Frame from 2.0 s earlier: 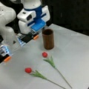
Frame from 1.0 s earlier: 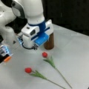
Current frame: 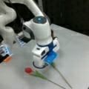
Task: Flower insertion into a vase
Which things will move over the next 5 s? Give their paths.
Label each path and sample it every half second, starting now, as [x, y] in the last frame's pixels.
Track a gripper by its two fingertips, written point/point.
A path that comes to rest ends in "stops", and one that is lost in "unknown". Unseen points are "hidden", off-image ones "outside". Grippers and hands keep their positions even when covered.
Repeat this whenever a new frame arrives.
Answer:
red tulip: [56, 68] [56, 68] [56, 68] [56, 68] [56, 69] [56, 69] [56, 69] [56, 69] [53, 65] [48, 55] [43, 44]
gripper: [46, 66]/[53, 58] [48, 69]/[55, 61] [51, 72]/[58, 64] [53, 74]/[60, 66] [54, 74]/[60, 66] [54, 75]/[60, 67] [56, 72]/[59, 69] [57, 71]/[57, 71] [55, 68]/[55, 67] [50, 58]/[50, 58] [44, 46]/[45, 46]

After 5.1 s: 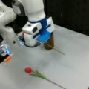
red tulip: [42, 42] [38, 34] [36, 24] [35, 17] [36, 14] [36, 13] [33, 13] [31, 13] [33, 13] [35, 14] [38, 15]
gripper: [43, 44]/[44, 44] [39, 38]/[39, 38] [38, 24]/[38, 24] [36, 19]/[36, 19] [37, 15]/[37, 15] [37, 15]/[37, 14] [33, 16]/[34, 16] [31, 15]/[31, 15] [32, 15]/[33, 15] [35, 15]/[35, 15] [37, 16]/[38, 16]

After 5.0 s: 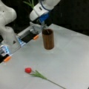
red tulip: [38, 15] [40, 19] [42, 24] [41, 26] stops
gripper: [37, 16]/[38, 16] [39, 20]/[40, 20] [43, 28]/[43, 27] [42, 26]/[44, 25] [39, 26]/[46, 21] [34, 26]/[42, 22] [28, 28]/[37, 23] [28, 37]/[38, 31] [28, 43]/[38, 36] [29, 52]/[39, 44] [33, 63]/[42, 55]

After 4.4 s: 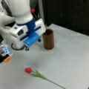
gripper: [29, 50]/[39, 42] [32, 61]/[42, 53] [35, 68]/[43, 60] [37, 74]/[46, 65] [40, 77]/[48, 68] [41, 79]/[48, 70] [41, 80]/[49, 71] [41, 81]/[48, 72] [42, 83]/[49, 74] [43, 81]/[48, 75] [46, 79]/[46, 78]

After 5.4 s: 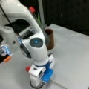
red tulip: [41, 26] [41, 26] [41, 26] [41, 26] [41, 26] [41, 26] [41, 26] [41, 26] [42, 25] [44, 25] [42, 25]
red tulip: [46, 78] [46, 67] [43, 55] [36, 39] [33, 32] [33, 28] [34, 24] [35, 19] [39, 15] [40, 15] [38, 15]
gripper: [46, 78]/[46, 77] [43, 66]/[44, 65] [42, 55]/[43, 54] [36, 40]/[37, 40] [34, 33]/[35, 33] [34, 28]/[34, 28] [34, 25]/[35, 25] [35, 21]/[36, 21] [39, 16]/[39, 16] [39, 15]/[39, 15] [36, 16]/[37, 15]

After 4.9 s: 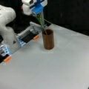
red tulip: [38, 15] [38, 16] [39, 16] [38, 16] [37, 15] [36, 15] [36, 14] [38, 15] [40, 18] [42, 22] [43, 24]
gripper: [37, 15]/[37, 15] [36, 16]/[37, 16] [38, 15]/[38, 14] [38, 14]/[38, 14] [36, 14]/[37, 14] [35, 14]/[35, 13] [35, 14]/[35, 13] [37, 13]/[37, 13] [39, 17]/[40, 17] [42, 23]/[42, 23] [44, 26]/[44, 25]

